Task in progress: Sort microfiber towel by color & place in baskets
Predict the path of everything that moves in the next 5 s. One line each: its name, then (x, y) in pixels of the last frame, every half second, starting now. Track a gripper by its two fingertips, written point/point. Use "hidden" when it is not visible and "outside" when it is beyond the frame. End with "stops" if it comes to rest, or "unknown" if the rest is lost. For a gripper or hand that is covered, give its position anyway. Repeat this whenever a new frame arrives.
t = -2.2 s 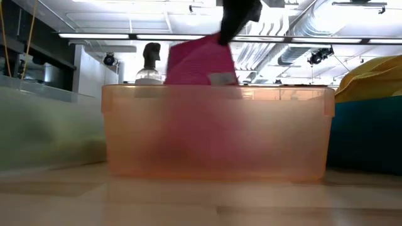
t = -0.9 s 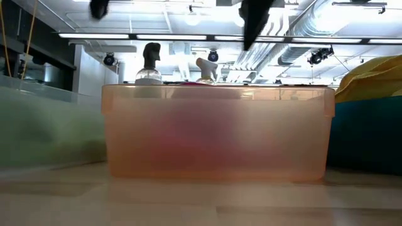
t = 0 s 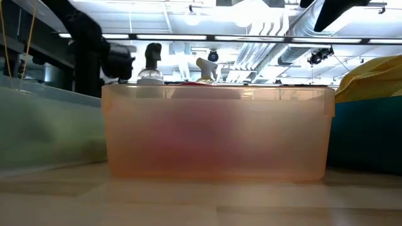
pink microfiber towel: hidden hidden (87, 85) (171, 35) (205, 48) (201, 75) (205, 107) stops
robot's left gripper: (84, 137)/(90, 137) (84, 146)/(85, 146) (101, 65)/(101, 65) outside outside (196, 26)/(196, 26) (210, 72)/(211, 59) (134, 39)/(128, 12) outside outside outside
robot's right gripper: (302, 8)/(316, 31) (295, 7)/(311, 30) (291, 9)/(305, 30) (287, 10)/(300, 29) (287, 11)/(300, 29) (281, 11)/(296, 28) (280, 11)/(295, 27) (282, 12)/(296, 28) (281, 14)/(294, 27) (277, 18)/(292, 30) (277, 18)/(291, 30)

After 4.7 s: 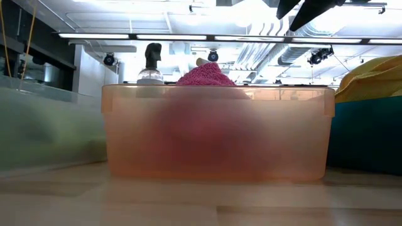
green microfiber towel: hidden hidden hidden (59, 46) (47, 79) (45, 103) stops
robot's left gripper: outside outside outside outside (27, 63)/(27, 63) (64, 79)/(57, 70) (113, 31)/(106, 7) (129, 36)/(126, 14) (130, 38)/(128, 16) (142, 12)/outside outside
robot's right gripper: (277, 18)/(291, 30) (277, 19)/(291, 30) (276, 18)/(290, 29) (274, 18)/(289, 29) (274, 17)/(289, 28) (282, 17)/(296, 32) outside outside outside outside outside

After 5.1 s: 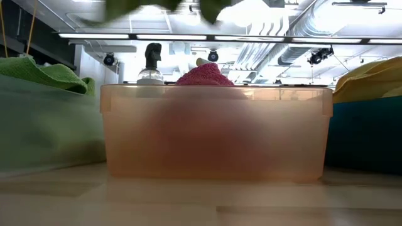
green microfiber towel: (44, 100) (44, 104) (44, 112) (44, 116) (44, 116) (44, 116) (44, 116) (45, 119) stops
green microfiber towel: (160, 3) (95, 24) (40, 57) (49, 64) (62, 66) (62, 66) (62, 66) (56, 78) (53, 89) (62, 83) (62, 83)
robot's left gripper: outside outside outside outside outside outside outside (63, 141)/(63, 141) (69, 141)/(69, 141) (108, 48)/(108, 48) (119, 18)/(119, 18)
robot's right gripper: outside outside (76, 92)/(76, 92) (84, 82)/(99, 90) (121, 20)/(139, 43) (215, 14)/(216, 20) (303, 23)/(303, 23) (305, 31)/(305, 31) (304, 30)/(304, 30) (301, 27)/(301, 27) (285, 16)/(285, 16)

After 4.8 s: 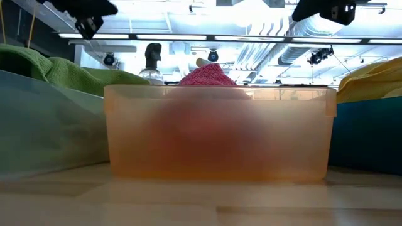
robot's left gripper: (116, 14)/(116, 13) (112, 31)/(112, 31) (110, 42)/(110, 42) (110, 47)/(110, 47) (110, 47)/(110, 47) (110, 47)/(110, 47) (109, 49)/(109, 49) (98, 50)/(98, 50) stops
robot's right gripper: (294, 19)/(294, 19) (269, 8)/(269, 8) (288, 8)/(288, 8) (292, 26)/(292, 26) (311, 42)/(311, 42) (319, 77)/(319, 77) (319, 73)/(319, 73) (323, 49)/(322, 49) (322, 53)/(322, 53) stops

